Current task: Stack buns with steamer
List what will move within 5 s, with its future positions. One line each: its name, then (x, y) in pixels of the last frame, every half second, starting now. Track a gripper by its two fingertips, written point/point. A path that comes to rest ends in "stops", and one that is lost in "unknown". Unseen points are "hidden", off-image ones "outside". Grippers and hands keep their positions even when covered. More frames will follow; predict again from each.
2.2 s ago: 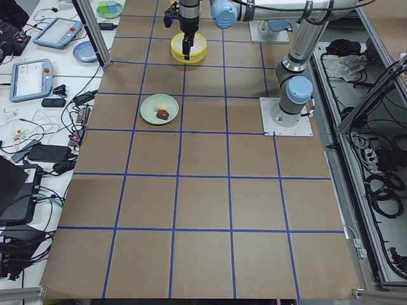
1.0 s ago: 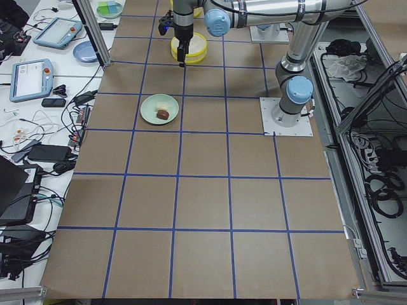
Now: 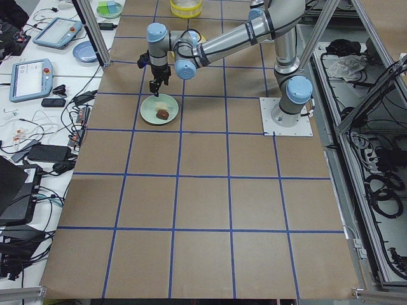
white bun: (162, 106) (162, 106) (162, 106) (162, 105) (162, 94) (164, 69) hidden hidden hidden hidden hidden
yellow steamer tier: (186, 7) (186, 7) (187, 7) (185, 4) (184, 2) (184, 1) (183, 1) (182, 2) (181, 3) (180, 7) (181, 14)
left gripper: (156, 97)/(160, 91) (154, 103)/(159, 97) (151, 109)/(158, 103) (153, 106)/(157, 102) (156, 93)/(158, 91) (161, 65)/(163, 63) (175, 48)/(177, 45) (178, 47)/(181, 44) (180, 49)/(183, 46) (179, 54)/(182, 51) (173, 66)/(176, 62)

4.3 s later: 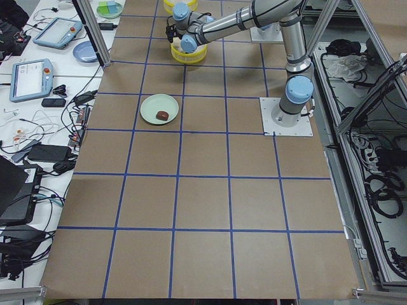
brown bun: (163, 116) (163, 116) (163, 116) (163, 116) (163, 116) (163, 116) (163, 116) (163, 116) (163, 104) (162, 86) (164, 70)
yellow steamer tier: (180, 4) (181, 12) (182, 20) (183, 27) (185, 32) (187, 36) (188, 37) stops
left gripper: (181, 51)/(184, 48) (175, 62)/(178, 58) (169, 73)/(172, 69) (164, 85)/(166, 80) (161, 102)/(163, 96) (159, 115)/(162, 110) (160, 117)/(162, 112) (162, 118)/(163, 114) (162, 106)/(164, 102) (163, 88)/(164, 84) (164, 71)/(165, 67)
right gripper: outside outside outside (189, 19)/(189, 17) (190, 23)/(190, 20) (192, 26)/(192, 23) (193, 26)/(193, 23) (194, 27)/(194, 23) outside outside outside

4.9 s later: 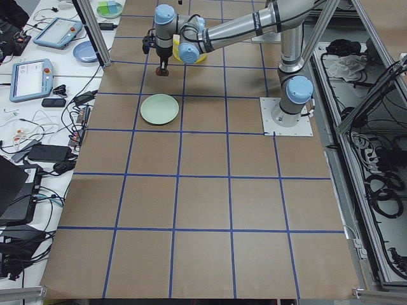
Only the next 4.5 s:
brown bun: (162, 72) (171, 60) (179, 48) (188, 36) (190, 37) stops
left gripper: (163, 73)/(164, 69) (170, 61)/(172, 58) (177, 50)/(180, 46) (184, 38)/(188, 35) (186, 38)/(189, 35) (186, 40)/(191, 36) (179, 47)/(182, 42) (175, 52)/(176, 47) (181, 54)/(183, 49) (188, 55)/(189, 50)

